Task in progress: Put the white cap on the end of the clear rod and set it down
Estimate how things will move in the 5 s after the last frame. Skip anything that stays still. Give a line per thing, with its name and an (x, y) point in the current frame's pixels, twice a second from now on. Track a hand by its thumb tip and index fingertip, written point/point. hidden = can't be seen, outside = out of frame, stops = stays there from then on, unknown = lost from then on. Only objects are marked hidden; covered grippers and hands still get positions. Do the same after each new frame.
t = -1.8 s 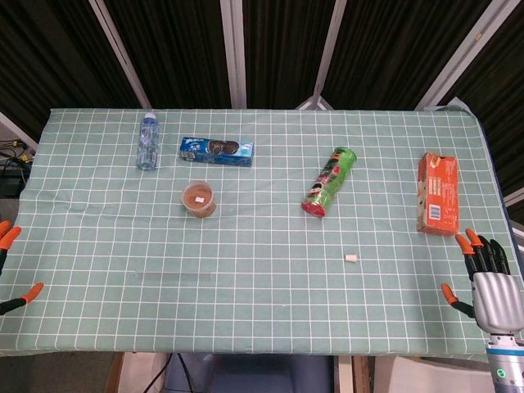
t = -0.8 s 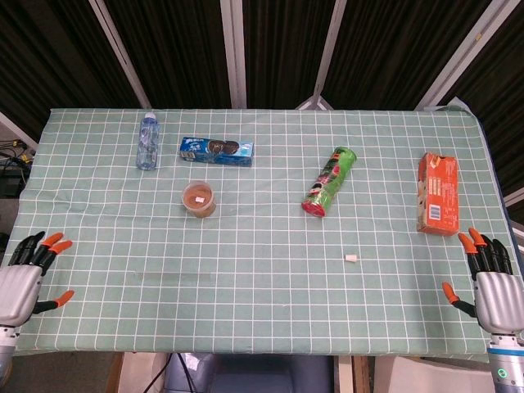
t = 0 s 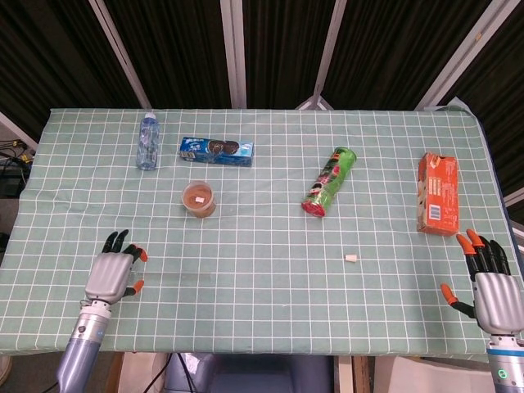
clear rod: (172, 276) (172, 276) (172, 276) (172, 276) (174, 274) (180, 264) (186, 252) (193, 234) (204, 218) (210, 213) (207, 212)
left robot hand: (142, 282)/(145, 260) (161, 280)/(163, 263) (169, 282)/(171, 268) (171, 280)/(173, 270) (174, 279)/(175, 270) (179, 269)/(180, 259) (184, 257)/(186, 247) (191, 242)/(192, 232) (201, 226)/(203, 215) (207, 219)/(209, 208) (204, 218)/(205, 207)
right robot hand: (443, 285)/(458, 235) (441, 285)/(457, 236) (441, 285)/(456, 236) (440, 285)/(456, 235) (440, 285)/(457, 235) (440, 285)/(457, 235) (439, 284)/(455, 234) (428, 278)/(440, 228) (399, 265)/(402, 222) (370, 264)/(367, 240) (362, 265)/(360, 246)

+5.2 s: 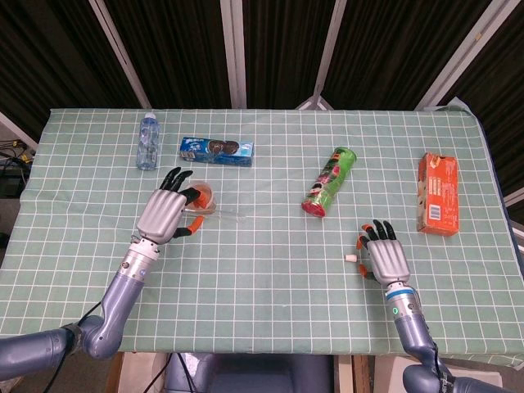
clear rod: (205, 212) (202, 210) (201, 210) (201, 210) (202, 212) (216, 210) (235, 204) (239, 201) (235, 199) (237, 200) (242, 203)
white cap: (351, 258) (351, 258) (351, 258) (351, 258) (352, 256) (357, 222) (349, 195) hidden hidden hidden hidden
left robot hand: (202, 217)/(203, 206) (200, 215)/(201, 205) (199, 214)/(201, 205) (197, 215)/(200, 205) (199, 217)/(201, 206) (215, 215)/(216, 205) (235, 211)/(236, 199) (238, 208)/(238, 198) (234, 206)/(234, 196) (236, 206)/(236, 197) (242, 210)/(242, 200)
right robot hand: (360, 265)/(359, 248) (354, 264)/(352, 251) (355, 264)/(354, 253) (354, 263)/(353, 254) (355, 262)/(355, 252) (359, 228)/(360, 217) (348, 199)/(345, 188) (329, 195)/(322, 182) (311, 193)/(304, 181) (299, 193)/(292, 181) (296, 195)/(288, 182)

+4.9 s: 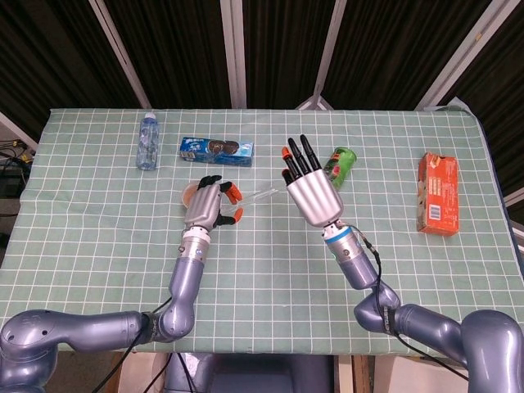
clear rod: (241, 202) (246, 205) (245, 205) (247, 205) (248, 205) (250, 205) (252, 206) (255, 207) (258, 206) stops
left robot hand: (242, 209)/(241, 199) (246, 213)/(245, 203) (244, 211)/(243, 201) (246, 211)/(245, 201) (247, 212)/(246, 201) (249, 212)/(248, 202) (251, 212)/(250, 203) (253, 213)/(253, 204) (256, 213)/(255, 203) stops

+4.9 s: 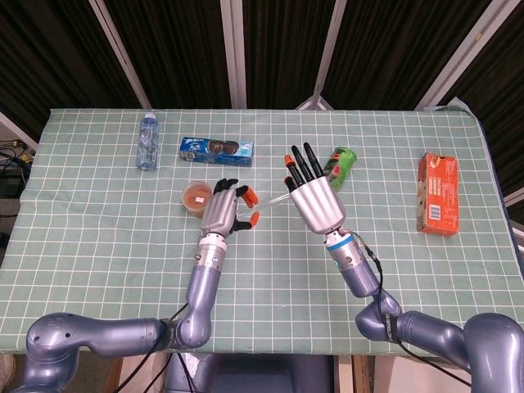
clear rod: (260, 206) (261, 208) (262, 208) (263, 208) (261, 205) (257, 206) (254, 213) (251, 227) (245, 238) (238, 244) (234, 247)
white cap: hidden hidden hidden hidden hidden hidden (295, 209) (292, 226) (286, 239) (277, 247) (273, 250)
left robot hand: (258, 213)/(257, 203) (259, 214)/(258, 204) (260, 214)/(259, 204) (261, 213)/(260, 203) (262, 211)/(261, 201) (257, 212)/(256, 202) (252, 219)/(251, 209) (249, 232)/(249, 222) (244, 243)/(246, 234) (238, 250)/(240, 241) (233, 254)/(235, 242)
right robot hand: (299, 199)/(291, 188) (300, 200)/(292, 188) (299, 201)/(290, 188) (299, 202)/(288, 185) (299, 204)/(283, 178) (303, 205)/(287, 173) (309, 205)/(296, 170) (320, 201)/(307, 163) (327, 198)/(313, 157) (331, 199)/(316, 157) (332, 200)/(316, 159)

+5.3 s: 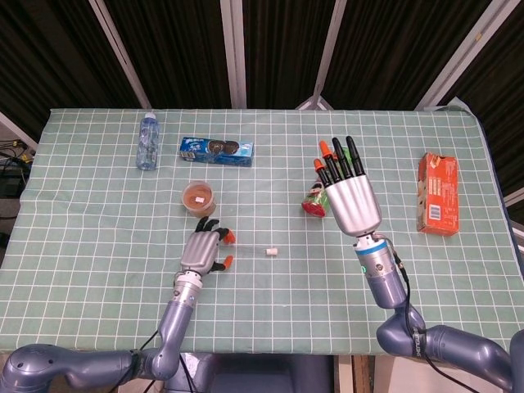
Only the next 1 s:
left robot hand: (231, 256)/(233, 242) (228, 249)/(230, 228) (200, 217)/(197, 172)
right robot hand: (332, 201)/(316, 160) (332, 204)/(318, 162) (375, 212)/(381, 163)

